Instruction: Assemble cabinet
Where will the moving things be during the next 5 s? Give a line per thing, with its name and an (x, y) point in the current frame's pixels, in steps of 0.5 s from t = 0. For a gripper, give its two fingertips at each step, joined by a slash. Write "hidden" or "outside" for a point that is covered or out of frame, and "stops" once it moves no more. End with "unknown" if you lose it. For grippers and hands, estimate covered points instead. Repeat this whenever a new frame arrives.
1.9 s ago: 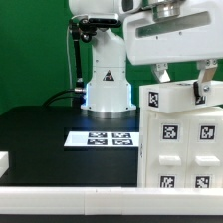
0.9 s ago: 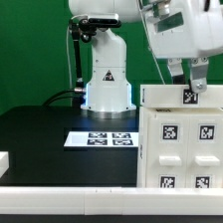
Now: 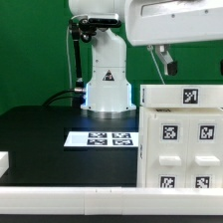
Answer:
white cabinet top with markers: (184, 97) (184, 97) (184, 97) (184, 97) (184, 97) (184, 97) (184, 97) (183, 96) (184, 96) (181, 96) (179, 96)
white cabinet body: (181, 154) (181, 154) (181, 154) (181, 154) (181, 154) (181, 154) (181, 154) (180, 154) (180, 153) (178, 153) (177, 153)
white cabinet door with handle: (168, 158) (168, 158) (168, 158) (168, 158) (168, 158) (168, 158) (168, 158) (166, 157) (165, 156) (161, 155) (159, 154)
white cabinet door with handle: (205, 158) (205, 158) (205, 158) (205, 158) (205, 158) (205, 158) (205, 158) (203, 157) (202, 156) (198, 156) (196, 156)
gripper: (176, 75)/(221, 74) (174, 77)/(221, 73) (182, 74)/(214, 70) (186, 78)/(200, 73) (193, 79)/(192, 75) (188, 90)/(184, 83) (185, 97)/(183, 89) (180, 96)/(187, 90) (169, 96)/(197, 90) (165, 94)/(202, 92) (163, 95)/(201, 93)

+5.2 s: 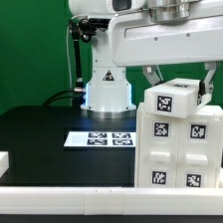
white cabinet top with markers: (179, 96) (182, 98) stops
white cabinet body: (177, 153) (180, 155) stops
white cabinet door with handle: (159, 154) (164, 158) (167, 159) stops
white cabinet door with handle: (196, 156) (202, 160) (205, 160) stops
gripper: (164, 94)/(201, 94) (176, 95)/(196, 95) (184, 96)/(191, 96) (183, 96)/(192, 98) (184, 86)/(206, 88) (178, 78)/(218, 75) (176, 77)/outside (179, 81)/(218, 78) (181, 81)/(210, 78) (193, 80)/(197, 77) (200, 86)/(182, 82)

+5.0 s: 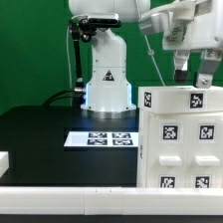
white cabinet body: (181, 154) (181, 154) (181, 154) (181, 154) (180, 154) (179, 154) (177, 154) (177, 153) (178, 153) (176, 153) (176, 154)
white cabinet door with handle: (168, 158) (168, 158) (168, 158) (166, 158) (166, 158) (161, 156) (159, 156) (159, 154) (159, 154) (158, 155) (157, 155)
white cabinet door with handle: (205, 158) (205, 158) (205, 158) (203, 159) (203, 158) (199, 159) (197, 159) (197, 158) (198, 158) (196, 159) (195, 160)
gripper: (200, 86)/(182, 82) (198, 92)/(169, 86) (194, 99)/(167, 91) (187, 98)/(172, 92) (175, 95)/(183, 92) (165, 94)/(190, 92) (164, 93)/(200, 93) (164, 92)/(203, 94) (171, 90)/(207, 95) (175, 91)/(202, 97) (181, 92)/(191, 99)

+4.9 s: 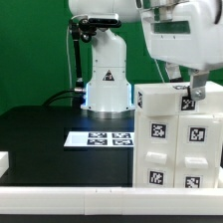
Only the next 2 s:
gripper: (179, 92)/(193, 99) (187, 92)/(185, 99) (190, 92)/(187, 100) (191, 76)/(191, 81) (191, 72)/(193, 77)

